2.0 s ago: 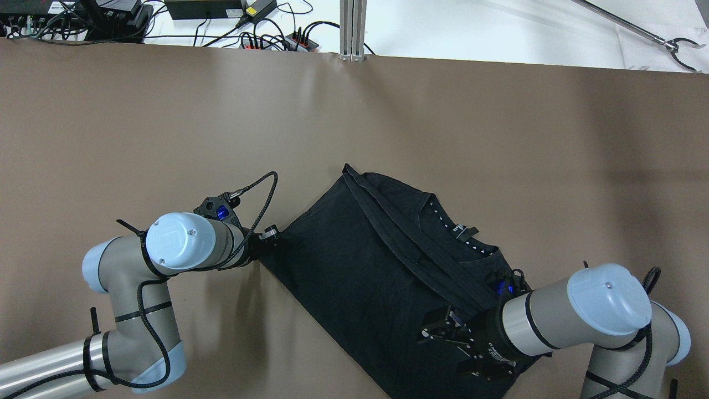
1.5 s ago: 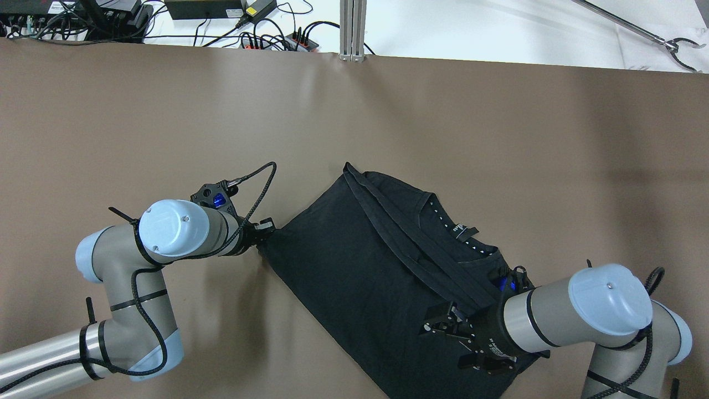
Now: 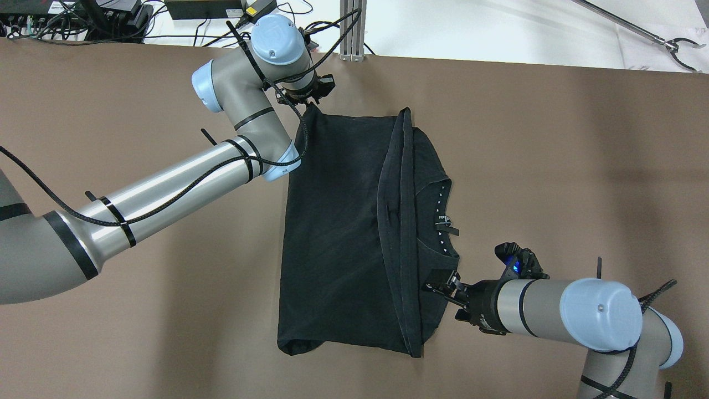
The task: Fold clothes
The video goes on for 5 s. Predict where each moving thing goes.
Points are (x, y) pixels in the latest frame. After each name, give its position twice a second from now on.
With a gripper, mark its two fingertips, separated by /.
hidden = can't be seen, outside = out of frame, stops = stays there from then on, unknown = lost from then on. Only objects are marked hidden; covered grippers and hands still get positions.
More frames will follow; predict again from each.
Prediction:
black folded T-shirt: (362, 233) (362, 233) (362, 233) (362, 233) (362, 233) (362, 233) (364, 233) (370, 236) (373, 244) stops
robot's left gripper: (307, 109)/(321, 105) (271, 131)/(303, 120) (266, 134)/(298, 123) (267, 136)/(299, 125) (270, 138)/(302, 125) (270, 139)/(302, 126) (271, 140)/(302, 125) (279, 148)/(310, 133) stops
robot's right gripper: (420, 283)/(450, 310) (393, 303)/(431, 320) (397, 343)/(423, 343) (404, 345)/(426, 344) (406, 347)/(426, 345) (415, 353)/(415, 353) (442, 341)/(443, 340) (454, 372)/(455, 372) (451, 370)/(459, 369) (435, 373)/(477, 367) (434, 373)/(478, 367)

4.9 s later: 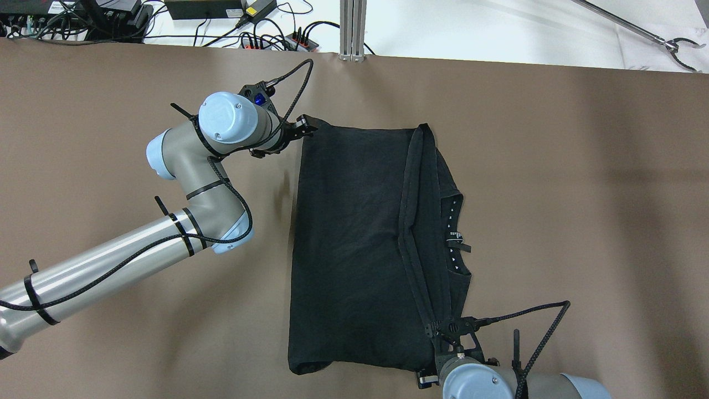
robot's left gripper: (281, 150)/(311, 134) (281, 150)/(312, 134) (280, 150)/(311, 134) (258, 136)/(292, 126) (147, 116)/(188, 119) (5, 136)/(59, 150) outside outside outside outside outside

